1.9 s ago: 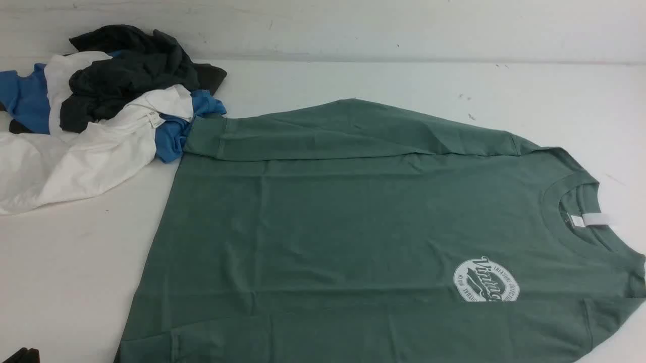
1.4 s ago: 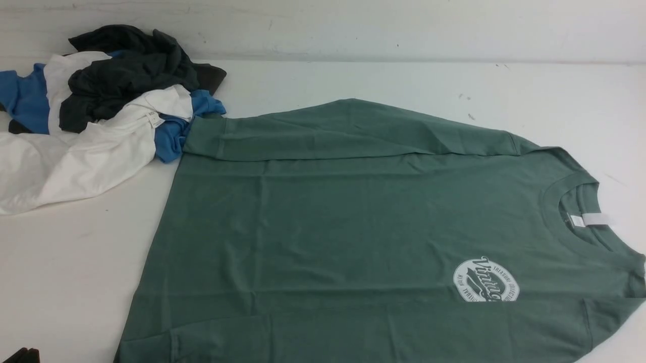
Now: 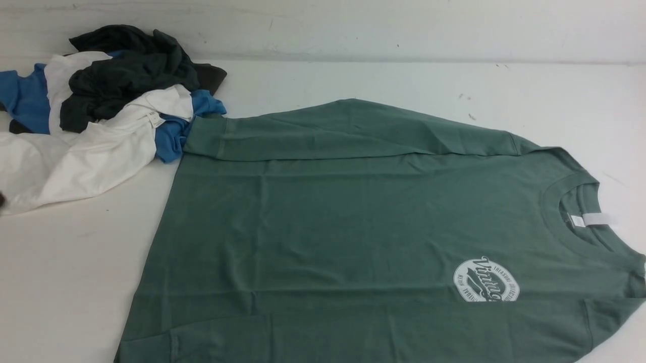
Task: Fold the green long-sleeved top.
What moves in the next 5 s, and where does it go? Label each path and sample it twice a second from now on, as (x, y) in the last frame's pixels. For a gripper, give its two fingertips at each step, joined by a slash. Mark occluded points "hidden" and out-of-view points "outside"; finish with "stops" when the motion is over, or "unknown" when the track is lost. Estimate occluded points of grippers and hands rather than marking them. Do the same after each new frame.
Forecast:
green long-sleeved top: (363, 245) (363, 245) (363, 245) (363, 245) (363, 245) (362, 244) (355, 236) stops
robot's left gripper: outside (98, 346)/(98, 346) (123, 345)/(124, 345) (114, 355)/(137, 355) (133, 358)/(151, 359) (132, 345)/(133, 346) (130, 155)/(131, 155) (148, 125)/(148, 125) (155, 140)/(155, 140) stops
robot's right gripper: outside outside (610, 281)/(610, 281) (591, 276)/(591, 276) (592, 273)/(592, 273) (592, 273)/(592, 273) (593, 267)/(593, 267) (596, 259)/(596, 259) (551, 285)/(552, 285) (438, 333)/(456, 312) (420, 342)/(435, 322)

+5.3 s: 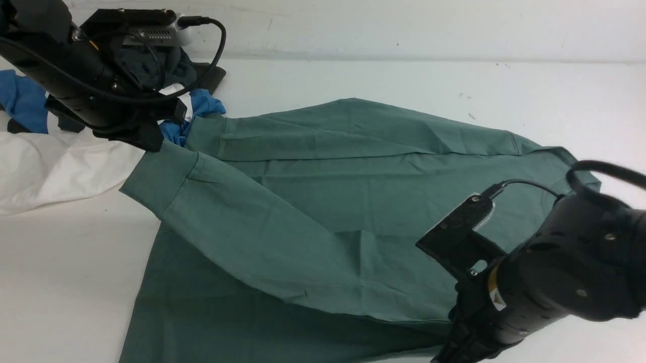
green long-sleeved top: (352, 236) (359, 241) (367, 247) stops
robot's left gripper: (156, 144)/(156, 144) (177, 172)/(177, 172) (190, 194)/(190, 194) (180, 198)/(180, 198) (182, 201)/(182, 201) (182, 203)/(182, 203) (182, 203)/(182, 203) (183, 199)/(183, 199) (169, 191)/(185, 193) (176, 129)/(202, 131) (190, 153)/(215, 154)
robot's right gripper: (462, 333)/(463, 331) (493, 346)/(494, 345) outside (524, 358)/(556, 342) (471, 251)/(499, 243) (370, 249)/(400, 234) (382, 265)/(386, 263) (401, 225)/(403, 224) (394, 218)/(423, 203) (432, 168)/(454, 155) (437, 157)/(452, 148)

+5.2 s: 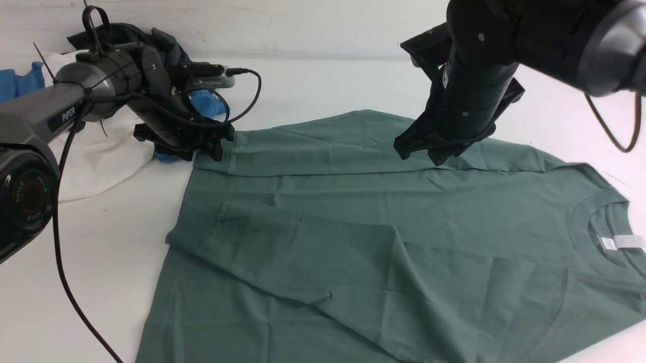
robot's left gripper: (196, 156)/(221, 156) (203, 152)/(219, 153) (211, 153)/(211, 153) (199, 121)/(199, 121) (206, 120)/(206, 120) (166, 239)/(166, 239) (163, 280)/(168, 280) (129, 305)/(152, 308) outside outside outside
robot's right gripper: (437, 157)/(452, 148) (435, 158)/(450, 150) (428, 162)/(443, 155) (427, 162)/(443, 155) (439, 142)/(455, 134) (508, 141)/(526, 135) (511, 173)/(530, 167) (525, 163)/(545, 157) (524, 173)/(543, 168) (511, 178)/(530, 172) (508, 179)/(526, 173)

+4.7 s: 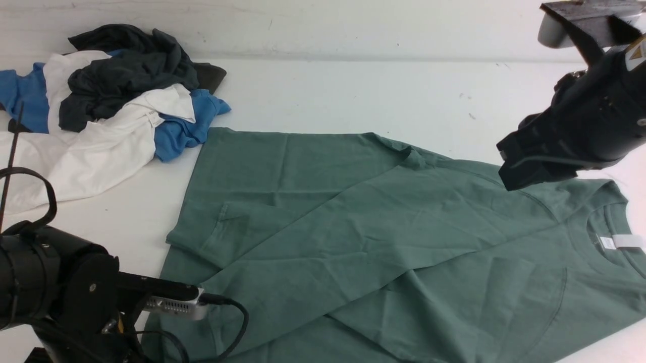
green long-sleeved top: (369, 256) (368, 257) (362, 262) (359, 264) (361, 259) (364, 250) (363, 236) (355, 217) (348, 198) stops
robot's left gripper: outside outside outside outside outside outside (121, 166)/(123, 165) (151, 142)/(152, 142) (158, 137)/(159, 136) (146, 130)/(168, 127) (138, 132)/(162, 129)
robot's right gripper: (509, 178)/(527, 173) (508, 180)/(526, 174) outside outside outside outside (515, 164)/(517, 162) (432, 128)/(434, 127) (405, 127)/(411, 124) (395, 139)/(417, 130) (428, 117)/(453, 106)

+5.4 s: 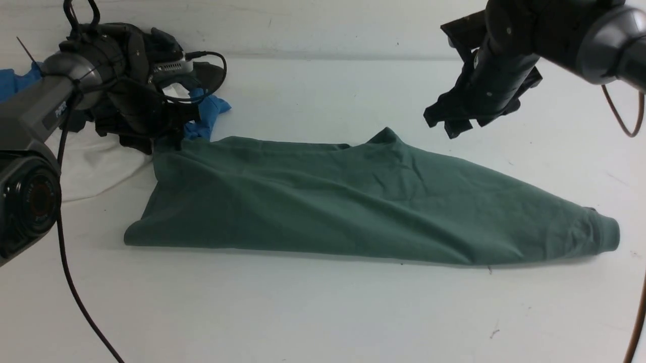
robot's left gripper: (153, 149)/(178, 145) (176, 118)/(176, 118) (169, 105)/(174, 105) (148, 80)/(169, 81) (198, 187)/(198, 187) (189, 221)/(189, 221) (189, 220)/(189, 220) (180, 196)/(180, 196) (189, 154)/(189, 154) (203, 131)/(216, 132) (188, 130)/(188, 130)
robot's right gripper: (451, 131)/(477, 120) (450, 129)/(476, 118) (452, 130)/(477, 119) (564, 131)/(597, 128) (598, 213)/(629, 220) (579, 230)/(593, 233) (602, 217)/(605, 218) (603, 220)/outside (603, 178)/outside (549, 168)/(588, 172) (507, 159)/(535, 157)

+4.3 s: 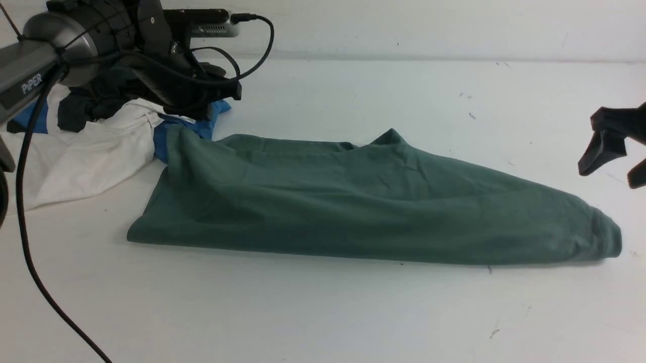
green long-sleeved top: (349, 203) (350, 203) (350, 203) (344, 211) (324, 244) (303, 260) (303, 260) (303, 260) (301, 259) (290, 247) (288, 245)
robot's left gripper: (205, 115)/(210, 116) (203, 115)/(211, 116) (234, 165)/(234, 165) (257, 213)/(257, 213) (240, 278)/(240, 278) (198, 228)/(198, 228) (190, 221)/(196, 224) (188, 223)/(210, 232) (196, 220)/(196, 220) (188, 175)/(188, 175) (152, 162)/(171, 171)
robot's right gripper: (584, 171)/(627, 182) (487, 152)/(521, 151) (494, 183)/(497, 183) (454, 240)/(454, 240) (487, 291)/(487, 291) (516, 290)/(516, 290) (509, 287)/(509, 287) (505, 280)/(505, 280) (503, 276)/(503, 276) (496, 273)/(496, 273) (491, 275)/(491, 275)

